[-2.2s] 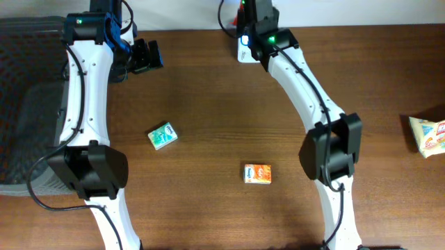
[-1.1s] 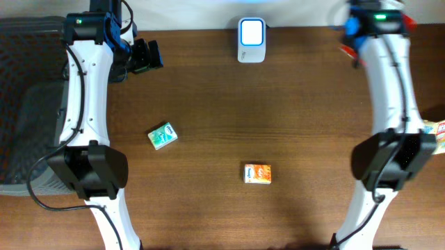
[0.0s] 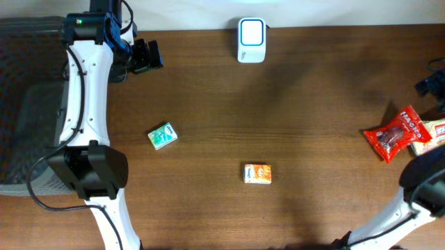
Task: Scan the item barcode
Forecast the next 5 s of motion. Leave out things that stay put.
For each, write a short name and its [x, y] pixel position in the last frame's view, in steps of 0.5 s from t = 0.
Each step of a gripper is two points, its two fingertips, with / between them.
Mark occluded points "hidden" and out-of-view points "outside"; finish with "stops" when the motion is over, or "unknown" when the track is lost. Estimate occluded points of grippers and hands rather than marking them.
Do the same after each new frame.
orange tissue pack: [257, 174] [257, 174] [257, 174] [257, 174] [257, 174] [257, 174] [258, 174] [259, 173] [258, 168] [246, 144] [240, 132]
robot's left gripper: [129, 77]/[161, 66] [129, 77]/[161, 66] [129, 77]/[161, 66] [143, 83]/[173, 70] [172, 103]/[208, 102] [210, 158]/[240, 163] [238, 170]/[255, 172] [246, 177]/[259, 179] [245, 170]/[251, 171] [221, 131]/[233, 131] [176, 74]/[212, 78]
robot's right gripper: [421, 97]/outside [331, 78]/[366, 95] [279, 92]/[318, 94] [293, 90]/[334, 90] stops

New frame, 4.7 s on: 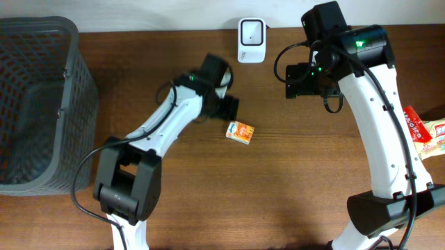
orange tissue pack: [240, 132] [240, 132] [240, 132] [240, 133] [244, 132] [255, 125] [267, 119] [274, 117] [273, 121] [272, 124] [272, 125]
robot's left gripper: [211, 109]/[235, 113] [151, 75]/[188, 75] [141, 79]/[179, 77] [142, 78]/[179, 76] [142, 78]/[179, 76] [142, 78]/[179, 76] [142, 78]/[179, 76] [142, 78]/[179, 76] [142, 78]/[179, 76] [142, 76]/[179, 74] [199, 96]/[228, 98]
robot's right gripper: [294, 89]/[334, 89] [289, 86]/[329, 86] [251, 102]/[282, 98] [240, 124]/[253, 119] [242, 134]/[243, 134] [274, 109]/[275, 109] [295, 106]/[295, 106] [263, 116]/[270, 114] [274, 108]/[285, 107] [301, 83]/[337, 89] [344, 85]/[383, 97]

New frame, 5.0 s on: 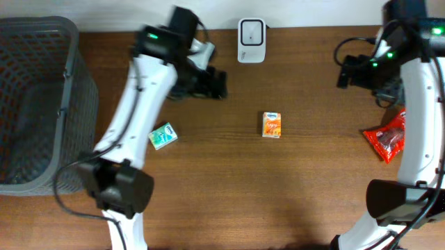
orange tissue pack: [272, 125] [272, 125] [272, 121] [264, 118] [256, 116] stops
robot's left gripper: [199, 96]/[228, 98] [262, 129]/[270, 131] [266, 128]/[268, 128] [255, 126]/[257, 127] [238, 124]/[241, 125] [221, 112]/[227, 113] [166, 60]/[203, 59] [170, 65]/[206, 59] [212, 93]/[224, 92] [198, 86]/[198, 86] [236, 85]/[236, 85]
robot's right gripper: [344, 85]/[383, 97] [361, 86]/[400, 102] [336, 103]/[370, 118] [302, 108]/[333, 120] [300, 111]/[330, 123] [290, 108]/[320, 118] [294, 109]/[325, 117] [299, 111]/[331, 118] stops

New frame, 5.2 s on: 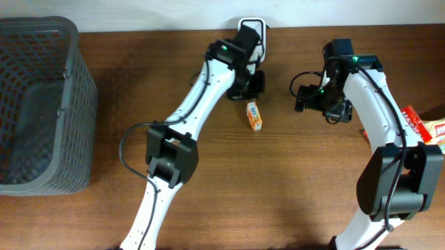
orange tissue pack: [254, 116] [244, 122] [239, 122] [239, 122] [239, 122] [239, 122] [236, 124] [233, 126] [245, 122] [261, 117] [264, 115]
robot's left gripper: [258, 96]/[258, 96] [249, 109]/[249, 109] [209, 86]/[209, 86] [180, 87]/[212, 84] [152, 84]/[184, 77] stops
robot's right gripper: [299, 110]/[330, 118] [299, 110]/[330, 118] [299, 110]/[330, 118] [292, 107]/[323, 116] [240, 108]/[265, 111] [241, 117]/[256, 118] [241, 121]/[251, 122] [238, 124]/[245, 125] [249, 124]/[249, 124] [264, 98]/[280, 97] [266, 111]/[285, 117]

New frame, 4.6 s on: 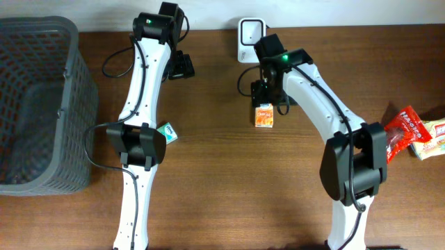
orange tissue pack: [264, 115] [263, 115] [262, 115] [264, 111] [277, 97] hidden hidden hidden hidden hidden hidden
robot's right gripper: [259, 102]/[285, 101] [260, 112]/[278, 118] [261, 116]/[273, 121] [263, 118]/[264, 119] [282, 89]/[282, 89] [275, 30]/[275, 30] [256, 32]/[257, 32] [263, 30]/[263, 30] [349, 24]/[349, 24] outside [441, 109]/outside

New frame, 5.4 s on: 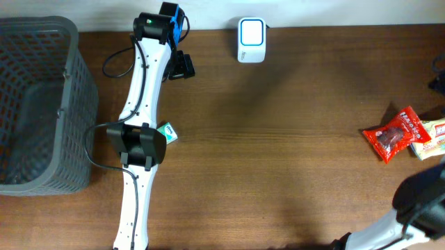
green tissue pack: [163, 136] [163, 136] [163, 136] [163, 136] [163, 136] [163, 136] [193, 125] [217, 121] stops
robot's left gripper: [153, 84]/[185, 78] [153, 84]/[185, 78] [168, 86]/[199, 81] [170, 72]/[204, 69] [151, 125]/[185, 124] [156, 137]/[181, 137] [187, 128]/[210, 125] [229, 112]/[254, 112] [224, 111]/[224, 111] [229, 122]/[229, 122] [234, 128]/[234, 128]
robot's right gripper: outside [346, 55]/[373, 77] [323, 56]/[351, 75] stops

